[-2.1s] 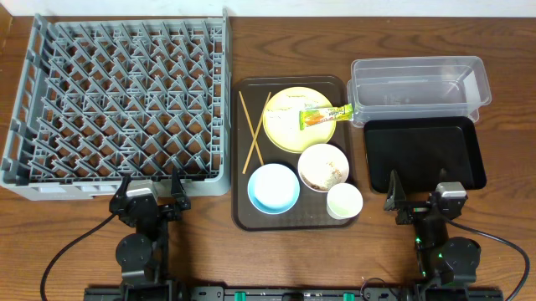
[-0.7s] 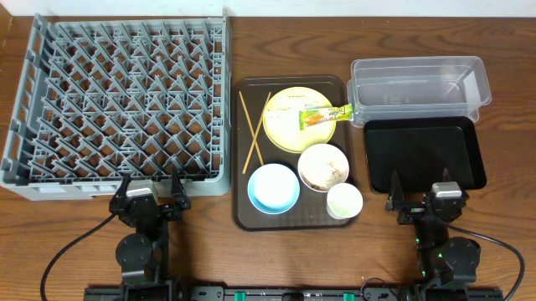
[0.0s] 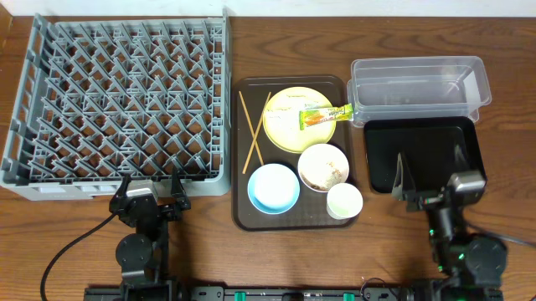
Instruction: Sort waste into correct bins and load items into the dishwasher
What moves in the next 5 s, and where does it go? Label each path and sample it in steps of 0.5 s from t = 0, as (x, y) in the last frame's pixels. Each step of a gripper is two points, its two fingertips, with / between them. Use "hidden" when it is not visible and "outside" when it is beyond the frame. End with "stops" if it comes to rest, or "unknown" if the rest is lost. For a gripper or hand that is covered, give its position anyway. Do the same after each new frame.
right gripper: (400, 154)/(458, 146) (359, 95)/(386, 109) (305, 81)/(320, 97) (267, 93)/(280, 103) (262, 98)/(280, 105) (265, 99)/(291, 102) (267, 106)/(296, 106) (268, 112)/(300, 108) (270, 107)/(300, 105) (274, 108)/(299, 105) (281, 115)/(294, 113)

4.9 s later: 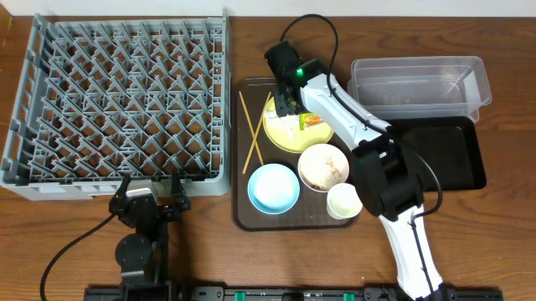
crumpled white napkin: (291, 110) (303, 100) (336, 72) (377, 88) (389, 100) stops
green and yellow snack wrapper: (326, 115) (325, 117) (322, 116) (322, 116) (322, 116) (322, 116) (322, 116) hidden hidden (337, 38) (384, 82)
right gripper: (281, 115)/(295, 112) (298, 102)/(308, 102) (338, 66)/(345, 70) (378, 75)/(390, 80) (362, 75)/(391, 86) (307, 86)/(333, 95) (295, 119)/(321, 130) (292, 121)/(316, 129) (286, 122)/(296, 120) (335, 57)/(341, 64) (374, 83)/(388, 94)

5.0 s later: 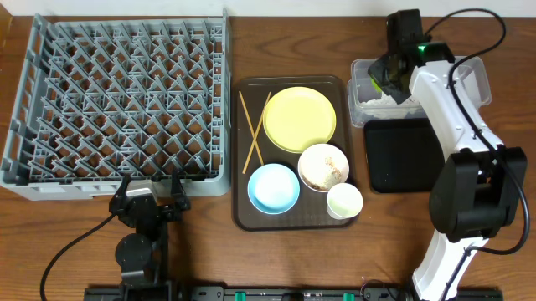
green and yellow snack wrapper: (384, 82) (396, 87) (403, 84) hidden (403, 84) stops
pale pink bowl: (323, 167) (323, 167) (323, 167) (323, 167) (323, 167) (323, 167) (323, 167) (324, 165) (323, 161) (327, 130) (388, 116)
rice and food scraps: (325, 171) (325, 171) (325, 171) (325, 171) (325, 171) (325, 171) (325, 171) (325, 168) (325, 164) (328, 131) (389, 119)
right gripper: (374, 83)/(388, 94) (372, 73)/(396, 94) (348, 83)/(370, 92) (307, 122)/(327, 123) (291, 147)/(313, 147) (287, 161)/(309, 162) (290, 165)/(309, 165) (296, 169)/(307, 167) (296, 164)/(307, 162) (301, 133)/(311, 131) (364, 115)/(374, 115)

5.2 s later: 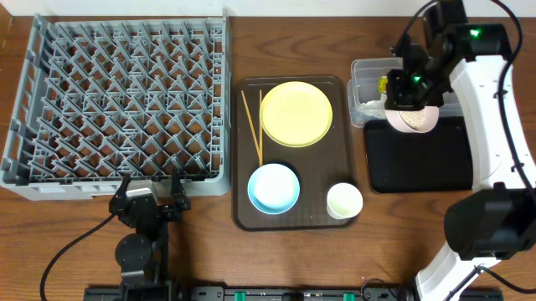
pale pink bowl: (412, 110) (396, 136) (400, 141) (411, 138) (420, 141) (424, 142) (428, 142) (428, 143) (413, 130) (381, 115) (354, 135)
rice and food scraps: (413, 114) (401, 140) (403, 152) hidden (428, 169) (426, 170) stops
right gripper: (389, 108)/(399, 108) (378, 133)/(384, 129) (389, 136)/(392, 130) (407, 132)/(411, 126) (420, 133)/(425, 127) (429, 132)/(434, 126) (434, 131)/(439, 125) (435, 131)/(440, 125) (415, 122)/(419, 116) (372, 116)/(377, 110) (337, 141)/(345, 136)

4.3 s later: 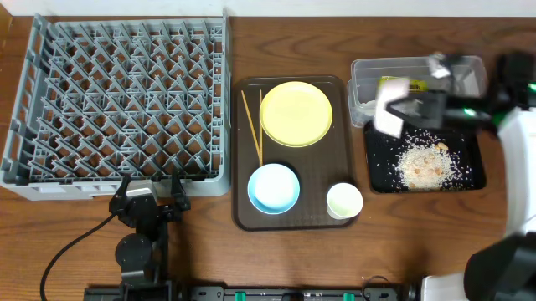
pale pink bowl: (392, 107) (365, 127) (338, 148) (320, 161) (316, 164) (315, 163) (315, 162) (315, 162) (315, 162) (313, 162) (310, 162)
white cup: (344, 201) (344, 201) (344, 201) (344, 201) (344, 201) (344, 201) (343, 201) (340, 200) (338, 199) (334, 180) (338, 111)
yellow plate: (296, 114) (296, 114) (296, 114) (296, 114) (296, 114) (296, 114) (296, 114) (296, 114) (296, 114) (294, 111) (287, 103)
left gripper: (126, 176)/(176, 171) (126, 176)/(176, 171) (126, 176)/(176, 171) (126, 176)/(176, 171) (126, 176)/(176, 171) (126, 176)/(176, 171) (126, 176)/(176, 171) (126, 176)/(176, 171) (126, 176)/(176, 171) (128, 174)/(177, 170) (141, 160)/(185, 157)
right gripper: (386, 106)/(390, 100) (351, 131)/(358, 126) (316, 156)/(325, 151) (293, 171)/(306, 166) (300, 164)/(315, 160) (324, 169)/(340, 165) (340, 192)/(356, 187) (339, 196)/(354, 192) (339, 199)/(352, 196) (338, 181)/(350, 182) (350, 111)/(356, 125)

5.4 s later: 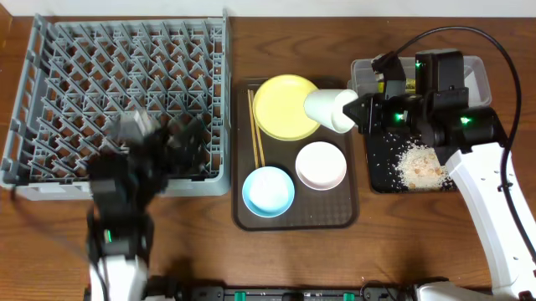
white cup: (331, 110) (317, 98) (291, 94) (263, 109) (255, 118) (248, 114) (236, 106) (188, 80) (163, 55) (167, 89) (184, 139)
left gripper: (161, 122)/(201, 122) (206, 99)/(224, 124) (244, 92)/(247, 125) (260, 104)/(258, 126) (264, 109)/(260, 126) (256, 107)/(253, 124) (243, 101)/(240, 118) (188, 74)/(193, 90) (163, 44)/(169, 65) (173, 77)/(167, 100) (195, 126)/(171, 143)
right gripper: (343, 110)/(350, 124) (329, 98)/(336, 112) (308, 88)/(312, 102) (282, 96)/(283, 111) (274, 105)/(275, 120) (284, 101)/(285, 113) (298, 94)/(300, 99) (296, 117)/(299, 120) (296, 122)/(301, 126) (300, 120)/(303, 125) (302, 122)/(305, 126)

